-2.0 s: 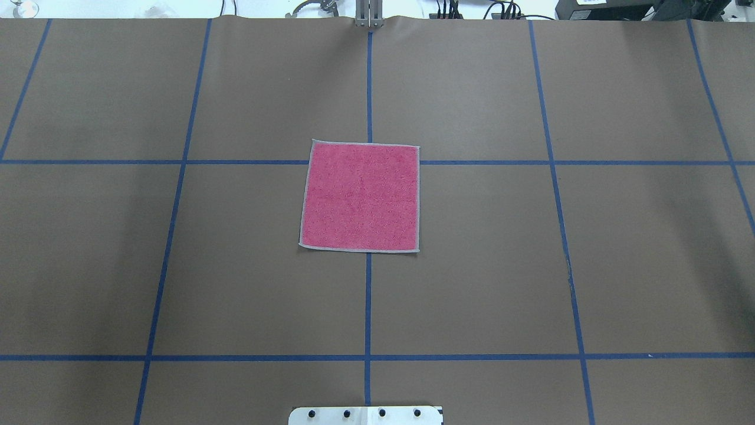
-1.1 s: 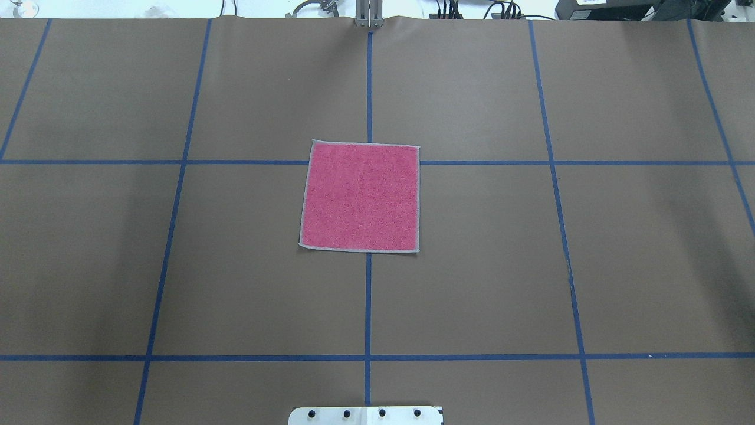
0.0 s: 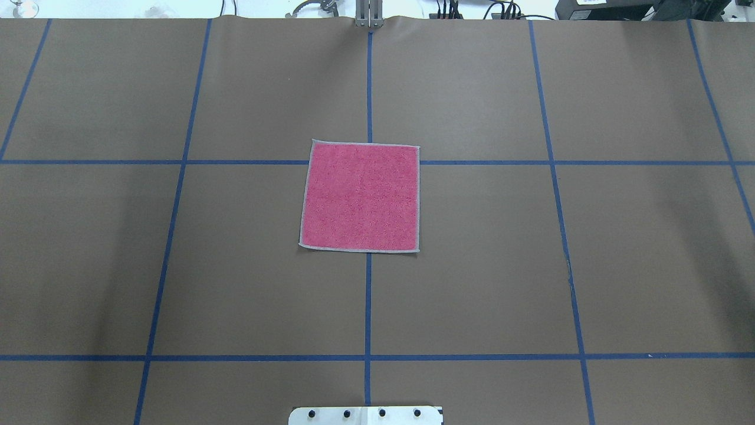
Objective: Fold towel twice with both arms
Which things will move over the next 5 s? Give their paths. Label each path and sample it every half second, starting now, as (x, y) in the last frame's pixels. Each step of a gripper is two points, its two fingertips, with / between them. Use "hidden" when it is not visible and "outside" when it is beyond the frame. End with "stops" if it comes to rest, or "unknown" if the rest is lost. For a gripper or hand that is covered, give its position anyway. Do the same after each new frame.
robot's right gripper: outside (715, 185)/(754, 182) (582, 190)/(620, 201) (462, 210)/(499, 232) (408, 235)/(441, 261) (397, 240)/(423, 265) (400, 240)/(423, 262) (403, 238)/(421, 256) (404, 238)/(421, 255) (408, 240)/(418, 250) (410, 240)/(418, 247)

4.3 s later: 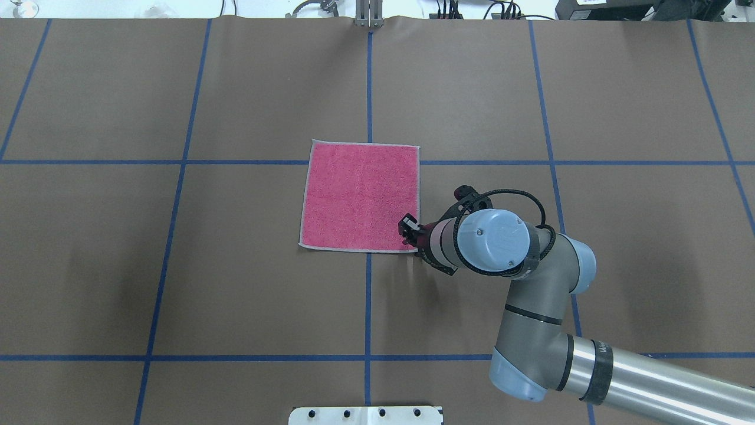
pink and grey towel: (362, 197) (362, 197) (362, 197) (362, 197) (362, 197) (364, 199) (369, 205) (375, 211) (382, 218) (390, 225) (393, 228)
robot's left gripper: outside outside outside outside outside outside outside (31, 161)/(73, 144) (153, 187)/(190, 162) (245, 247)/(280, 219) (291, 281)/(324, 255)
robot's right gripper: (406, 240)/(419, 253) (410, 240)/(417, 247) (410, 239)/(418, 247) (409, 240)/(417, 248) (408, 242)/(415, 249) (412, 245)/(412, 245) (413, 244)/(413, 244) (426, 254)/(426, 254) (435, 264)/(436, 264) (443, 269)/(444, 269) (447, 273)/(447, 273)

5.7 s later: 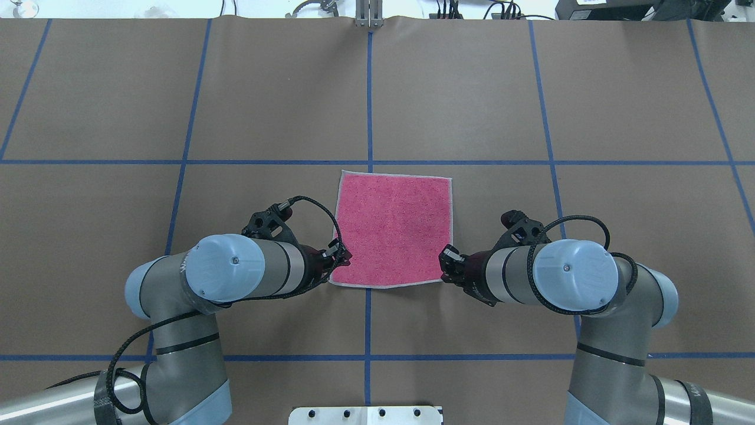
pink and grey towel: (393, 230) (393, 230) (393, 230) (393, 230) (393, 230) (393, 230) (393, 230) (390, 232) (385, 236) (383, 242) (382, 248)
robot's left gripper: (326, 278)/(348, 261) (323, 280)/(342, 265) (324, 283)/(341, 271) (327, 282)/(339, 273) (329, 284)/(338, 277) (331, 283)/(337, 279) (334, 281)/(334, 281) (332, 281)/(332, 281) (320, 284)/(321, 284) (323, 292)/(323, 292) (326, 300)/(326, 300)
robot's right gripper: (445, 276)/(446, 276) (445, 276)/(445, 276) (445, 276)/(445, 276) (445, 276)/(445, 276) (445, 275)/(445, 276) (445, 275)/(445, 276) (444, 276)/(445, 276) (444, 276)/(445, 277) (440, 284)/(440, 284) (435, 292)/(436, 293) (431, 295)/(432, 295)

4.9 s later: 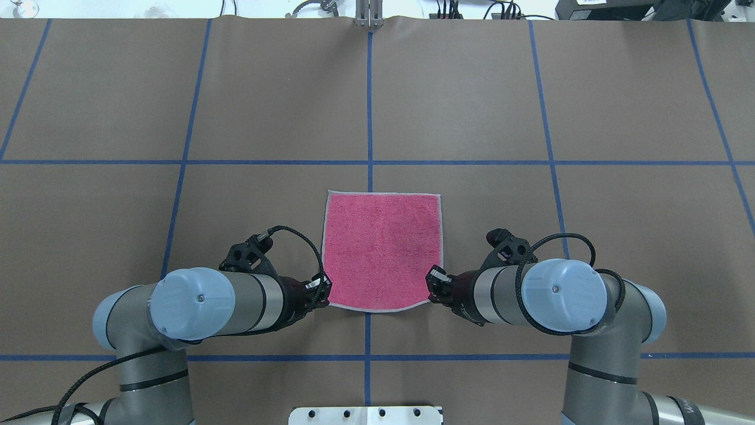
pink and grey towel: (382, 249) (382, 243) (382, 235) (381, 228) (381, 225) (380, 220) stops
robot's left gripper: (326, 301)/(326, 301) (324, 275)/(324, 275) (330, 241)/(331, 241) (325, 226)/(325, 226) (324, 210)/(324, 210) (320, 201)/(320, 201) (326, 197)/(327, 197) (326, 195)/(326, 195) stops
robot's right gripper: (433, 296)/(433, 296) (428, 270)/(428, 270) (430, 242)/(431, 242) (432, 228)/(432, 228) (430, 220)/(430, 221) (433, 213)/(433, 213) (434, 208)/(434, 208) stops

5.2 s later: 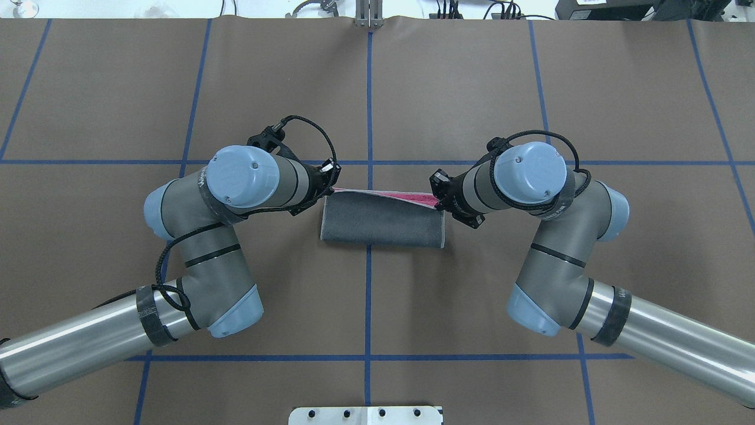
robot's left gripper: (329, 191)/(329, 191) (329, 191)/(329, 190) (329, 190)/(336, 184) (322, 186)/(341, 165) (321, 181)/(341, 159) stops
robot's right gripper: (439, 206)/(440, 206) (440, 205)/(441, 205) (438, 202)/(444, 208) (433, 196)/(446, 211) (425, 206)/(440, 226) (421, 227)/(435, 249) (422, 226)/(436, 255) (421, 232)/(433, 259) (422, 240)/(431, 257) (425, 247)/(426, 248) (428, 246)/(429, 247)

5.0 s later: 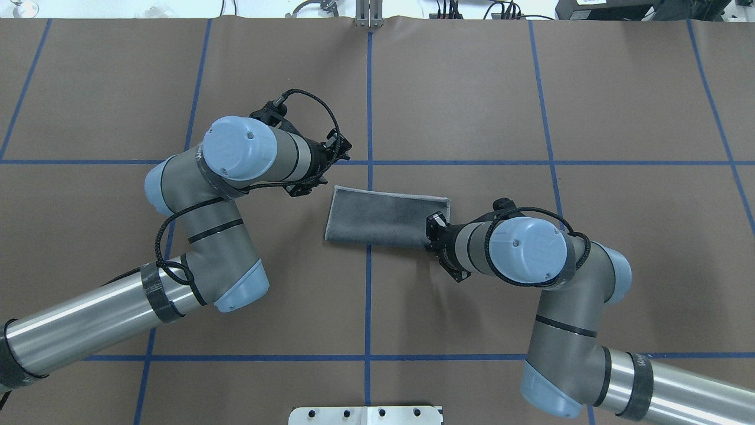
pink and grey towel: (388, 220) (392, 244) (397, 268) (399, 279) (399, 279) (399, 279) (398, 278) (392, 262) (387, 246) (381, 229) (377, 217)
robot's left gripper: (325, 179)/(346, 157) (331, 182)/(353, 159) (325, 205)/(347, 182) (335, 245)/(354, 228) (334, 265)/(351, 251) (337, 265)/(349, 255) (344, 258)/(345, 258) (345, 222)/(345, 222) (356, 169)/(356, 168) (349, 157)/(363, 145) (323, 182)/(346, 159)
robot's right gripper: (429, 247)/(429, 247) (427, 286)/(427, 286) (411, 314)/(415, 321) (415, 268)/(434, 302) (416, 249)/(442, 293) (417, 249)/(443, 293) (420, 249)/(445, 293) (423, 243)/(448, 287) (428, 232)/(452, 276) (430, 224)/(454, 268) (437, 208)/(462, 252)

